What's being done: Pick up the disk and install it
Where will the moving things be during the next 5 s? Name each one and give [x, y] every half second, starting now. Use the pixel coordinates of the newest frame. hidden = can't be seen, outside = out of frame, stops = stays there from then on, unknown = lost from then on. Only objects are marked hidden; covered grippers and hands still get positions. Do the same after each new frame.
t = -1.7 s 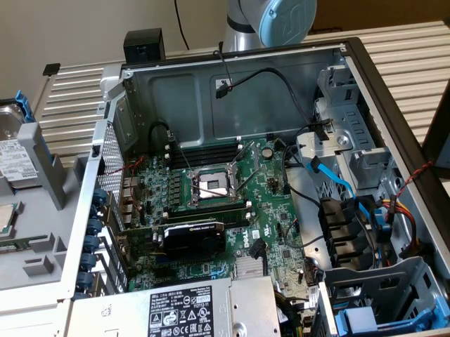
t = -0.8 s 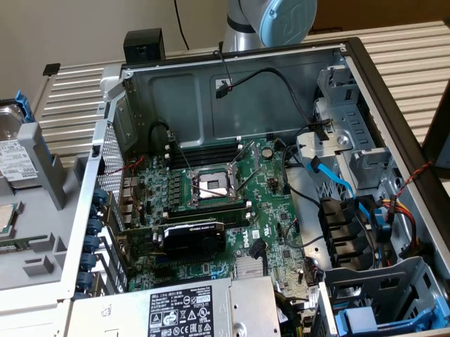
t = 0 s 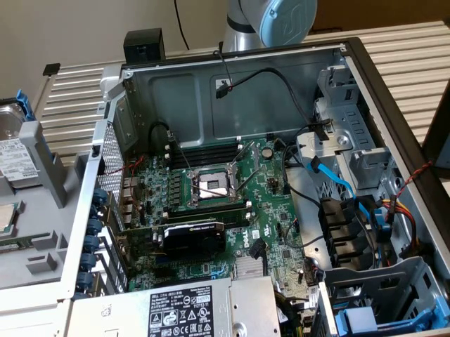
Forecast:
hard disk in blue caddy: [11, 143] [11, 143] [11, 143] [10, 141] [9, 140] [9, 137] [8, 134] [7, 131] [6, 127] [5, 122] [4, 118]

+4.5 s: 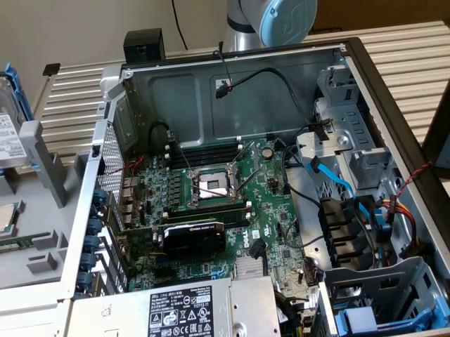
hard disk in blue caddy: [5, 122] [4, 118] [4, 114] [3, 110] [3, 106] [3, 104] [3, 103] [3, 103] [2, 97] [2, 89] [2, 80]

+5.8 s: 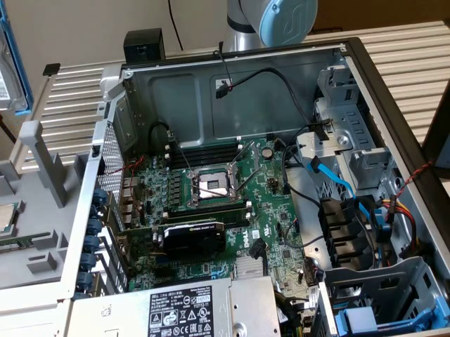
hard disk in blue caddy: [3, 64] [4, 53] [4, 42] [9, 34] [14, 26] [20, 17] [25, 9] [33, 4] [43, 2] hidden hidden

